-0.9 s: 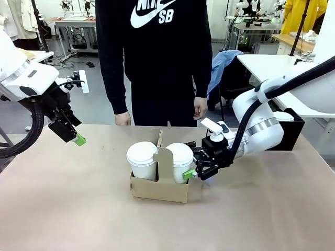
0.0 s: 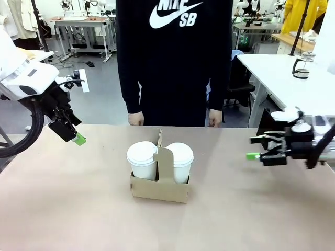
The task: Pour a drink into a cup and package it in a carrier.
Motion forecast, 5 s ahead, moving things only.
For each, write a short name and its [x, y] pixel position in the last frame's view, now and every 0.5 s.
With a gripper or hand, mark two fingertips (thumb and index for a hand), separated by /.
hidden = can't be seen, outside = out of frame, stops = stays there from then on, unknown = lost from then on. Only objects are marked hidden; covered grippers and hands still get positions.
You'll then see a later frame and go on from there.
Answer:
brown cardboard cup carrier: [160, 172] [160, 172] [160, 172] [160, 172] [160, 172] [165, 137] [195, 103] [236, 80] [270, 67] [298, 66] [310, 68]
white lidded paper cup: [143, 165] [143, 165] [143, 165] [143, 165] [143, 165] [152, 132] [191, 103] [238, 81] [266, 65] [291, 65] [303, 68]
white lidded paper cup: [178, 167] [178, 167] [178, 167] [178, 167] [178, 167] [178, 129] [200, 96] [238, 75] [278, 66] [307, 66] [319, 67]
right gripper: [247, 156]/[250, 140] [258, 146]/[261, 147] [254, 147]/[258, 145] stops
hand on the left: [142, 126]/[138, 130] [154, 125]/[150, 129] [160, 124]/[155, 127] [166, 129]/[159, 132] [162, 143]/[155, 146] [169, 104]/[164, 109] [200, 75]/[196, 80] [245, 56]/[241, 61] [282, 45]/[279, 50] [312, 46]/[311, 52] [328, 49]/[326, 55]
hand on the right: [211, 125]/[214, 128] [217, 127]/[220, 130] [216, 127]/[219, 130] [216, 127]/[219, 129] [216, 125]/[218, 127] [203, 112]/[202, 114] outside [208, 84]/[206, 88] outside outside outside

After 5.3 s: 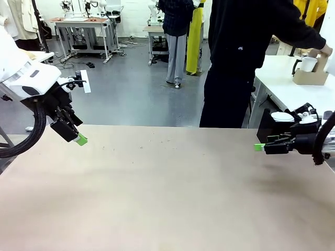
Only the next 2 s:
hand on the left: [331, 50]/[329, 55] [260, 82]/[261, 86] [220, 104]/[224, 107] [230, 105]/[235, 107] [237, 105]/[242, 107]

